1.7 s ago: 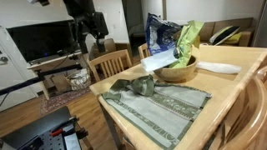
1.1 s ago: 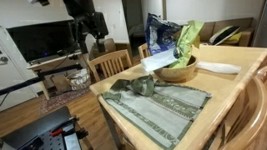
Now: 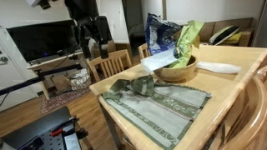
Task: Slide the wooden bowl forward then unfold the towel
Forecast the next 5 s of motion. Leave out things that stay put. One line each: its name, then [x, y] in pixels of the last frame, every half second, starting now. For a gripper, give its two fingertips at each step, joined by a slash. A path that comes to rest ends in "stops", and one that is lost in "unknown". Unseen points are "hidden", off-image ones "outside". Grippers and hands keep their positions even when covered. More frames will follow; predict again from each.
gripper: [105, 58]/[89, 58] [109, 65]/[93, 65] [113, 61]/[98, 62] [119, 51]/[105, 53] [119, 54]/[105, 56] [126, 67]/[113, 66] [136, 72]/[124, 71] [138, 77]/[133, 76] [138, 74]/[138, 74] [141, 74]/[141, 74] [141, 76]/[141, 76]

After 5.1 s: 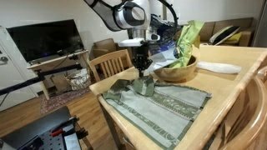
wooden bowl: [175, 69] [175, 69] [175, 69] [175, 69] [176, 68] [177, 67] [179, 67] [179, 67] [179, 67] [180, 66] [182, 64]
blue snack bag: [162, 37] [164, 37] [164, 36] [164, 36] [165, 35] [166, 34] [168, 35] [168, 35] [168, 35] [169, 34] [171, 33]
light green snack bag: [186, 45] [186, 45] [186, 45] [186, 44] [187, 43] [188, 42] [189, 43] [189, 43] [190, 43] [190, 42] [192, 41]
flat bluish-white packet: [159, 60] [160, 60] [163, 58] [166, 57] [167, 56] [168, 55] [169, 56] [169, 56] [169, 56] [169, 55] [171, 53]
gripper: [141, 77]/[141, 77] [144, 80]/[144, 80] [151, 81]/[151, 80] [155, 77]/[155, 77] [156, 75]/[156, 75] [157, 73]/[157, 73] [158, 76]/[158, 76] [158, 76]/[158, 76] [158, 75]/[157, 75] [156, 74]/[156, 74] [161, 73]/[161, 73]

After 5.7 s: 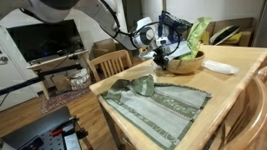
wooden bowl: [185, 63] [187, 62] [190, 60] stops
blue snack bag: [174, 32] [177, 32] [180, 31] stops
gripper: [165, 70]/[165, 70] [166, 70]/[166, 70] [168, 67]/[168, 67] [168, 68]/[168, 68] [170, 68]/[170, 68] [168, 68]/[168, 68] [167, 71]/[167, 71] [169, 79]/[169, 79] [170, 75]/[170, 75] stops

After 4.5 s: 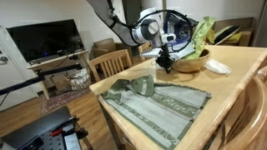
gripper: [169, 73]/[169, 73] [170, 73]/[170, 72] [174, 72]/[168, 71] [174, 79]/[161, 76] [162, 84]/[149, 80] [157, 87]/[144, 82] [160, 90]/[146, 86] [163, 89]/[149, 86] stops

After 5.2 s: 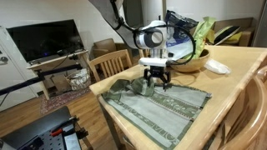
gripper: [164, 89]/[150, 86] [161, 91]/[148, 88] [159, 91]/[146, 88] [155, 91]/[150, 90] [152, 89]/[152, 89] [154, 87]/[154, 87] [156, 84]/[156, 84] [160, 86]/[152, 85] [163, 84]/[149, 84] [159, 87]/[152, 86] [156, 86]/[156, 86]

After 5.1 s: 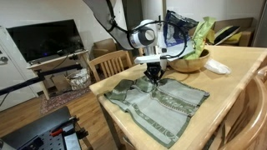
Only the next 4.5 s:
gripper: [157, 86]/[156, 86] [159, 82]/[158, 82] [163, 82]/[154, 83] [168, 83]/[154, 83] [167, 86]/[154, 86] [162, 88]/[157, 88] [159, 88]/[159, 88] [162, 87]/[156, 87] [165, 86]/[151, 86] [163, 87]/[149, 86]

